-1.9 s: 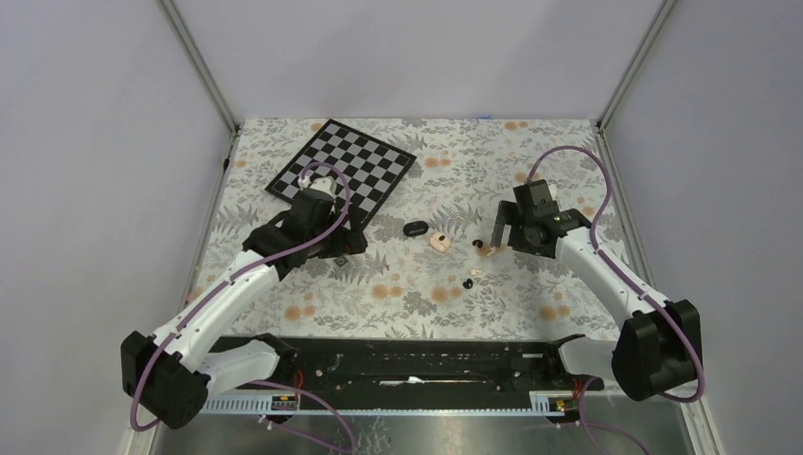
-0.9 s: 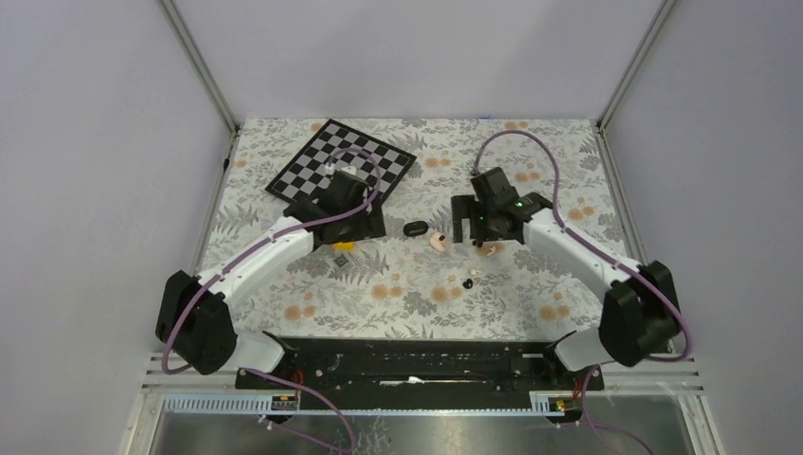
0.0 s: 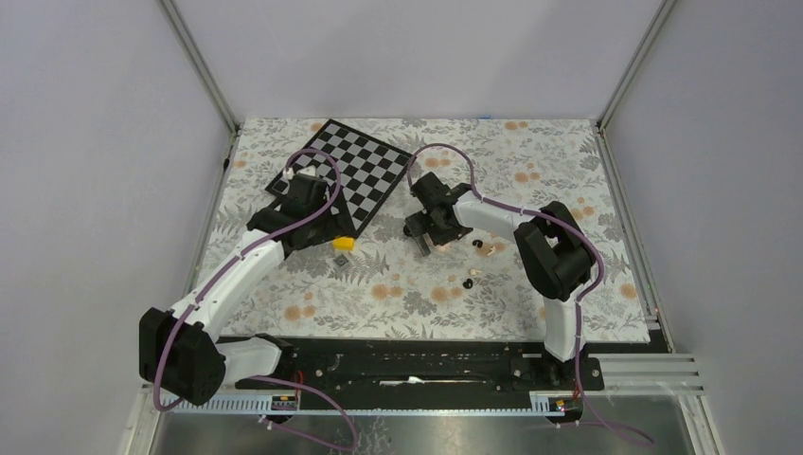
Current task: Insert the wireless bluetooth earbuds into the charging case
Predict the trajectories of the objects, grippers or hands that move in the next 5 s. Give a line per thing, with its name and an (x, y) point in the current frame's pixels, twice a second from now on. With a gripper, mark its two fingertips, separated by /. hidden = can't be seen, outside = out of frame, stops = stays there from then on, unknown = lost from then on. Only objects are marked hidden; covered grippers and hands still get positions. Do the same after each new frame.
pink charging case: (439, 243) (440, 243) (450, 250) (460, 258) (455, 257) (452, 256) (450, 256) (449, 256) (439, 251) (424, 241) hidden
robot's left gripper: (319, 238)/(352, 227) (320, 241)/(354, 231) (320, 241)/(354, 232) (319, 242)/(353, 233) (323, 245)/(357, 236) (332, 248)/(365, 238) (341, 253)/(372, 241) (363, 259)/(389, 241) (381, 245)/(397, 223) (404, 249)/(414, 230) (420, 251)/(427, 239)
robot's right gripper: (429, 253)/(457, 238) (427, 225)/(458, 217) (448, 246)/(480, 238) (446, 255)/(480, 253) (444, 255)/(468, 257) (436, 250)/(460, 252) (438, 254)/(462, 254) (439, 255)/(455, 254) (431, 262)/(447, 259) (418, 247)/(433, 244) (417, 250)/(430, 246)

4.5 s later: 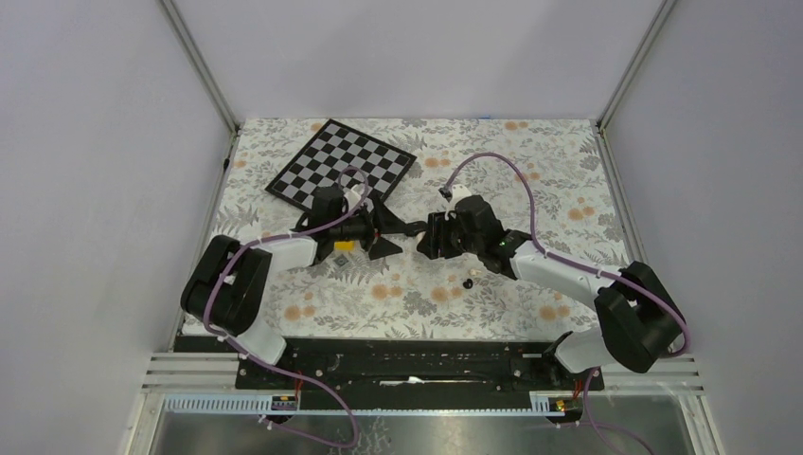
pink charging case: (424, 241) hidden hidden hidden (413, 229) stops
robot's left gripper: (404, 249)/(413, 230) (420, 251)/(426, 239) (424, 249)/(427, 246) (409, 241)/(412, 239) (413, 227)/(414, 225) (415, 224)/(415, 223) (416, 225)/(416, 224) (416, 226)/(416, 224) (416, 229)/(416, 228) (415, 225)/(415, 225) (417, 217)/(417, 216)
robot's right gripper: (418, 247)/(433, 244) (417, 249)/(430, 246) (413, 253)/(432, 248) (434, 229)/(449, 231) (426, 232)/(430, 237) (420, 228)/(421, 232) (419, 225)/(420, 230) (424, 217)/(427, 222) (430, 223)/(437, 229) (428, 220)/(438, 223) (417, 228)/(420, 229)

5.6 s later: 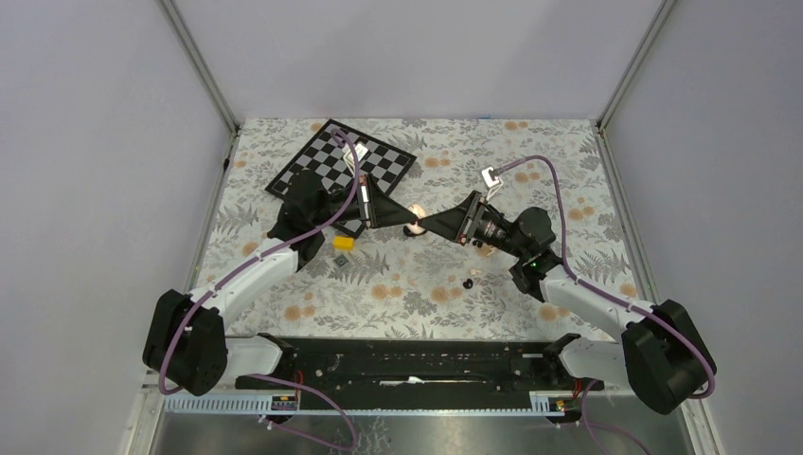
pink charging case: (415, 219) (416, 218) (416, 217) (413, 217) (414, 221) (416, 221) (417, 223) (417, 226) (417, 229) (418, 232) (431, 232)
robot's right gripper: (418, 221)/(419, 221) (418, 220)/(418, 220) (419, 219)/(420, 220) (420, 216)/(426, 216) (416, 213)/(422, 213) (427, 210)/(432, 213) (425, 211)/(427, 213) (422, 217)/(421, 219) (422, 223)/(421, 224) (422, 226)/(423, 226) (429, 232)/(431, 232)

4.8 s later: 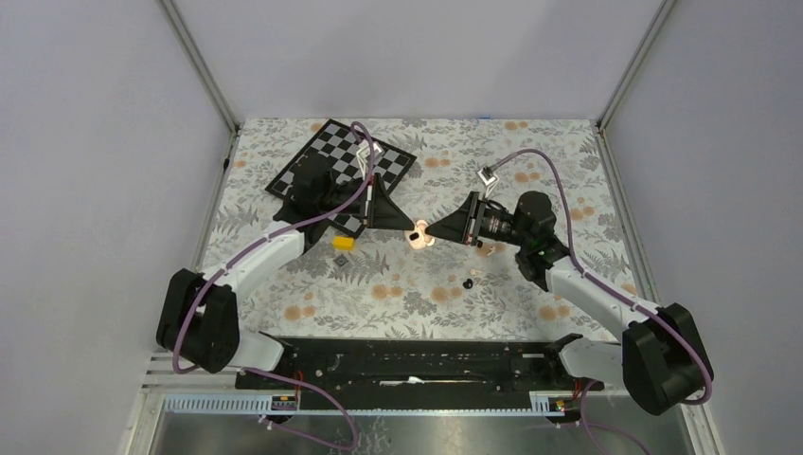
pink charging case: (419, 235) (449, 227) (487, 230) (514, 236) (529, 236) (529, 236) (527, 237) (520, 240) (511, 243) (506, 247) (503, 249)
robot's left gripper: (415, 225)/(416, 226) (406, 218)/(418, 216) (414, 236)/(442, 238) (451, 264)/(474, 274) (468, 264)/(486, 268) (464, 269)/(475, 271) (467, 270)/(472, 271) (462, 268)/(464, 269) (444, 226)/(444, 226) (432, 226)/(448, 231) (421, 249)/(451, 262)
robot's right gripper: (425, 230)/(426, 230) (443, 219)/(446, 220) (501, 231)/(505, 232) (542, 236)/(545, 237) (541, 236)/(544, 238) (540, 236)/(544, 238) (540, 236)/(544, 238) (537, 237)/(540, 239) (515, 246)/(518, 247) stops

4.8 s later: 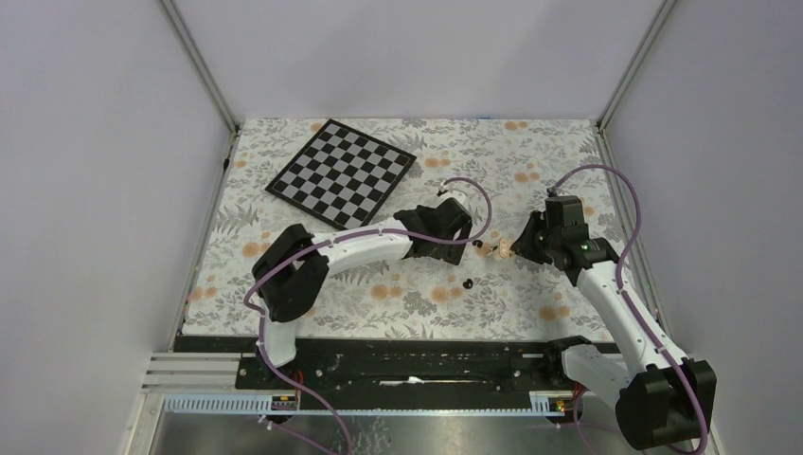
robot's left gripper: (423, 244)/(453, 254) (423, 250)/(451, 264) (433, 254)/(446, 260) (437, 254)/(450, 261) (437, 250)/(448, 256) (440, 254)/(447, 259) (441, 258)/(443, 259) (432, 249)/(443, 255) (447, 229)/(464, 231) (450, 233)/(460, 233) (455, 232)/(460, 233)

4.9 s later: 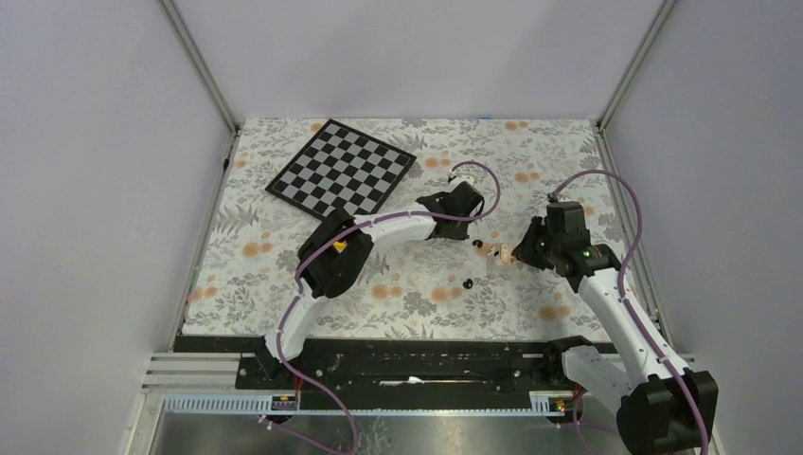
robot's left gripper: (455, 232)/(460, 233) (446, 242)/(451, 244) (430, 253)/(443, 260) (420, 255)/(435, 259) (438, 246)/(458, 248) (456, 248)/(467, 249) (448, 255)/(458, 257) (429, 248)/(440, 249) (425, 244)/(436, 245) stops

